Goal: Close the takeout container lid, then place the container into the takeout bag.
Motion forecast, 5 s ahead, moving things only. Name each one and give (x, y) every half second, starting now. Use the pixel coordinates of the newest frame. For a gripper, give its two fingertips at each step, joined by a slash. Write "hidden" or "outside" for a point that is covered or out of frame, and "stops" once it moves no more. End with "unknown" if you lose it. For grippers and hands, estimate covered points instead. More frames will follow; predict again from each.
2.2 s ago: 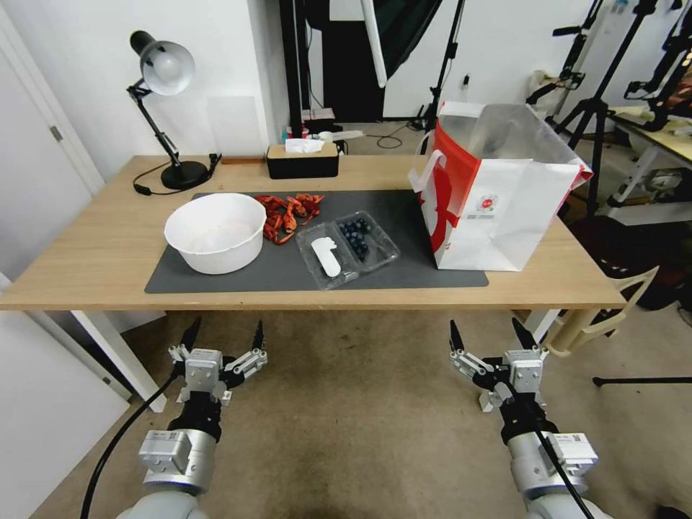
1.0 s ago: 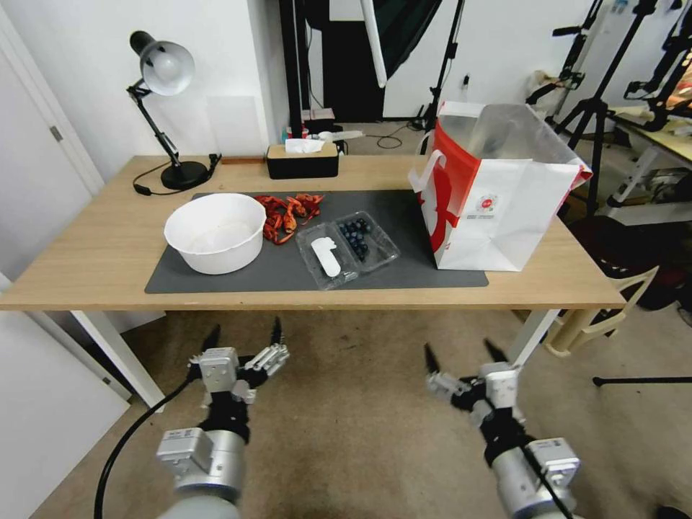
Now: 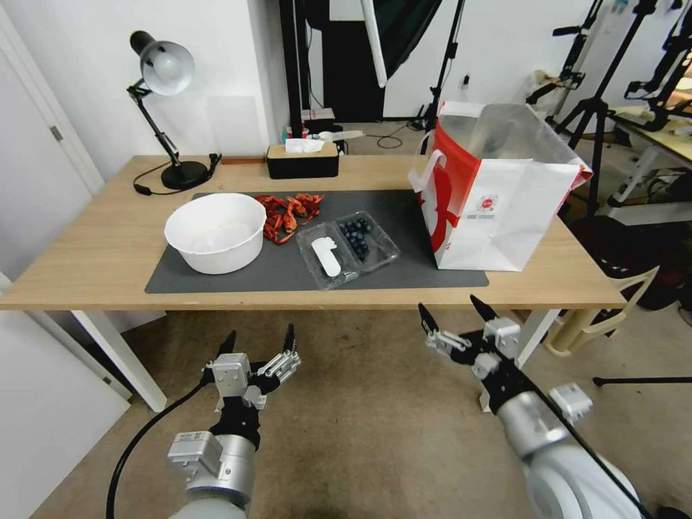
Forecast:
clear plastic blueberry container: (347, 250) (347, 250) (347, 250) (347, 250) (347, 250) (345, 248) (341, 246) (336, 245) (330, 244) stops
robot's left gripper: (236, 332)/(290, 325) (225, 334)/(280, 325) (220, 337)/(275, 326) (219, 340)/(273, 328) (218, 342)/(272, 330) (217, 345)/(271, 333) (217, 348)/(271, 335) (216, 350)/(270, 337) (217, 350)/(271, 337) (220, 343)/(274, 332) (229, 338)/(281, 331)
robot's right gripper: (469, 295)/(420, 303) (426, 275)/(387, 275) (380, 277)/(344, 268) (366, 277)/(330, 266) (355, 274)/(319, 263) (345, 276)/(309, 265) (334, 270)/(298, 260) (321, 268)/(283, 259) (333, 279)/(294, 271) (434, 261)/(385, 271) (487, 318)/(433, 321)

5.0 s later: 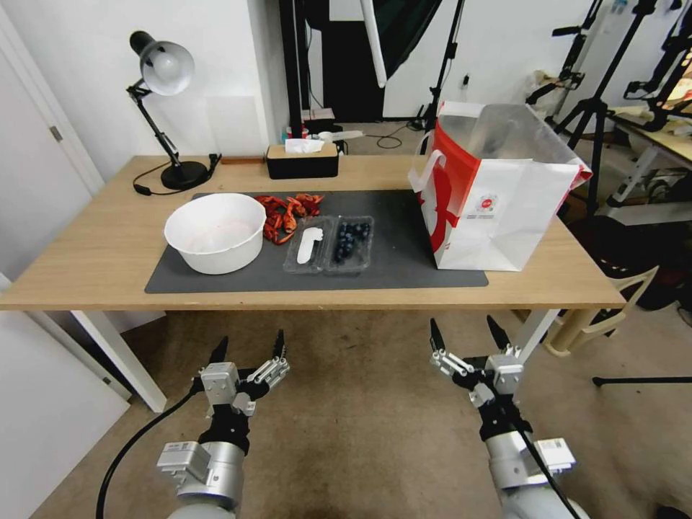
robot's left gripper: (229, 338)/(281, 331) (237, 333)/(282, 318) (275, 291)/(288, 256) (303, 275)/(315, 238) (317, 281)/(332, 246) (319, 278)/(334, 243) (315, 273)/(330, 239) (311, 268)/(324, 234) (312, 262)/(324, 229) (308, 249)/(335, 229) (317, 239)/(353, 231)
robot's right gripper: (487, 318)/(433, 321) (480, 317)/(427, 322) (472, 317)/(421, 324) (476, 327)/(424, 333) (478, 335)/(426, 338) (477, 337)/(425, 341) (476, 338)/(425, 341) (475, 340)/(423, 344) (472, 343)/(420, 347) stops

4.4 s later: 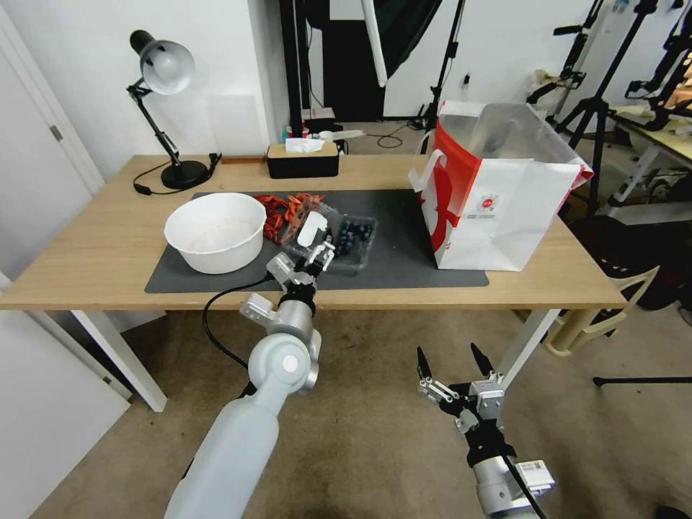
clear plastic blueberry container: (330, 238) (339, 238) (349, 239) (357, 239) (361, 238) stops
robot's left gripper: (307, 253)/(330, 229) (317, 241)/(353, 232) (324, 238)/(358, 231) (335, 230)/(363, 220) (356, 233)/(378, 219) (372, 238)/(385, 216) (384, 245)/(391, 235) (383, 251)/(383, 251) (379, 254)/(380, 253) (375, 254)/(375, 253) (372, 253)/(372, 253)
robot's right gripper: (471, 345)/(419, 349) (472, 347)/(420, 351) (472, 346)/(420, 350) (473, 347)/(421, 351) (474, 347)/(422, 352) (473, 349)/(422, 354) (473, 349)/(422, 354) (474, 340)/(422, 344) (496, 278)/(459, 265) (461, 238)/(443, 213) (420, 236)/(399, 212)

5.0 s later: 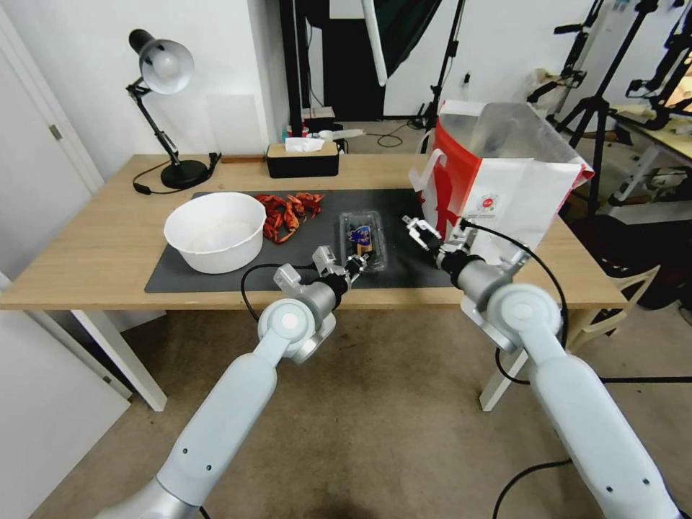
clear plastic blueberry container: (363, 242) (364, 242) (364, 241) (364, 241) (363, 241) (363, 241) (365, 242) (372, 243) (371, 236) (362, 209) (390, 106)
robot's left gripper: (372, 253)/(372, 253) (371, 254)/(371, 254) (371, 252)/(371, 252) (371, 253)/(372, 253) (368, 253)/(368, 253) (364, 251)/(364, 251) (351, 245)/(351, 245) (324, 239)/(327, 238) (280, 268)/(310, 271) (249, 296)/(292, 294) (233, 312)/(277, 307)
robot's right gripper: (420, 236)/(399, 212) (410, 236)/(386, 214) (394, 243)/(365, 224) (386, 244)/(357, 226) (375, 245)/(360, 236) (369, 241)/(369, 241) (370, 241)/(370, 241) (373, 241)/(373, 241) (377, 233)/(376, 233) (368, 202)/(368, 202) (403, 106)/(403, 106)

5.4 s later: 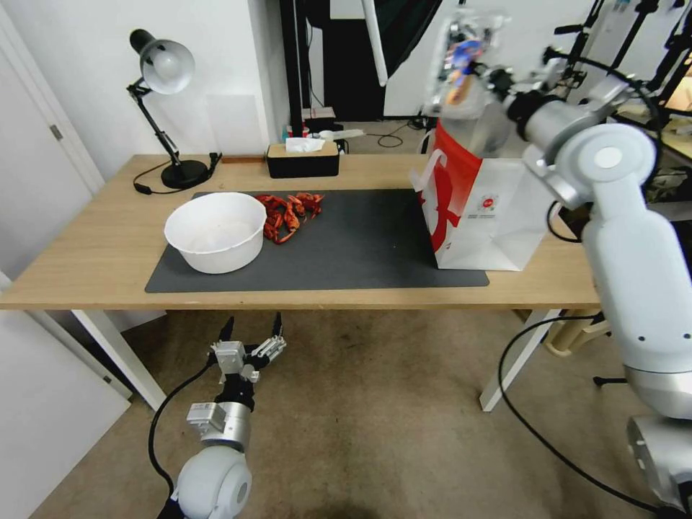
clear plastic blueberry container: (463, 64) (519, 95) (495, 139) hidden hidden hidden hidden hidden hidden hidden hidden
robot's right gripper: (452, 67)/(452, 67) (530, 73)/(530, 73) (521, 117)/(510, 107) (521, 118)/(490, 97) (507, 134)/(457, 140) (509, 230)/(457, 236) (507, 290)/(456, 291) (499, 310)/(449, 310) stops

